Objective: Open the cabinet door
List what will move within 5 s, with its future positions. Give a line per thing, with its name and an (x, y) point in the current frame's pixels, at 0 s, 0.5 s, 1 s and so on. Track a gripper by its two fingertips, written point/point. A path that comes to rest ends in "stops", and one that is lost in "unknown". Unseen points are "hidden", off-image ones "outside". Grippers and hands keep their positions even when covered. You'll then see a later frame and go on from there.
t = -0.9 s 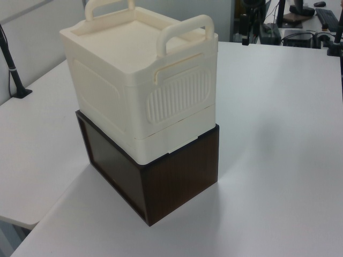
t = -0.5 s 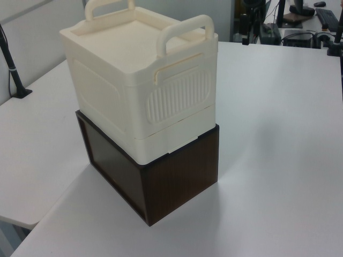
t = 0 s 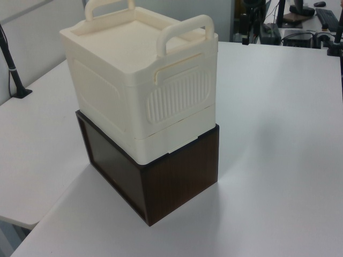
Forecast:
gripper: (256, 34)/(246, 45) (254, 37)/(245, 47) (242, 36)/(237, 43) (229, 41)/(235, 50) (218, 47)/(232, 57) (207, 58)/(227, 69) (202, 58)/(223, 69) (197, 63)/(217, 74) (201, 69)/(212, 75) (205, 72)/(208, 74) (209, 71)/(213, 73)

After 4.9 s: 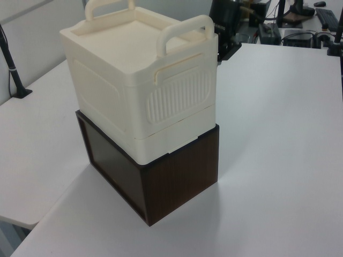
cream cabinet door: hidden (182, 56) (185, 54) (186, 52) (186, 52) (186, 48) (181, 38) (168, 33) (169, 33) stops
gripper: (208, 72)/(211, 74) (221, 66)/(227, 68) (228, 35)/(242, 42) (232, 15)/(245, 23) (224, 28)/(240, 36) (216, 51)/(230, 59) (220, 35)/(227, 43) (236, 43)/(237, 54) (248, 39)/(243, 50) (252, 38)/(246, 50) (254, 36)/(248, 48)

